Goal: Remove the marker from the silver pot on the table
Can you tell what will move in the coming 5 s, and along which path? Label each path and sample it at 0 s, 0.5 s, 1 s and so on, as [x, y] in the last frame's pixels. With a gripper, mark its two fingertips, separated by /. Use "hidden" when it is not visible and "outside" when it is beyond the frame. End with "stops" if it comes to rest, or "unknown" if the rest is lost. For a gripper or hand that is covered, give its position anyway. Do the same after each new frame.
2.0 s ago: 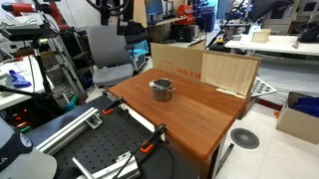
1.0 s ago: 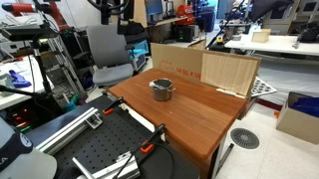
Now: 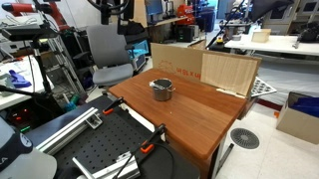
black and white marker: [159, 88] [159, 88] [159, 88] [159, 88] [159, 88] [159, 88] [159, 88] [159, 88] [159, 87] [159, 85] [158, 79]
gripper: [121, 34]/[106, 25] [130, 40]/[115, 31] [140, 54]/[127, 44] [151, 63]/[138, 54] [159, 71]/[147, 62] [162, 79]/[150, 70] [160, 86]/[148, 77] [159, 88]/[151, 81] [155, 86]/[153, 84] [156, 84]/[154, 82] [158, 77]/[156, 75]

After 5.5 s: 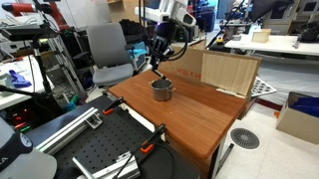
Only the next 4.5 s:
black and white marker: [157, 73] [168, 73] [179, 77] [191, 86] [198, 94] [202, 98] [206, 102] stops
gripper: [155, 70]/[152, 68] [164, 68]/[161, 66] [175, 76]/[172, 74] [185, 86]/[182, 83] [198, 94]/[195, 91] [199, 104]/[196, 101] [201, 106]/[198, 103] [206, 106]/[196, 97] [207, 101]/[195, 90] [196, 85]/[182, 76]

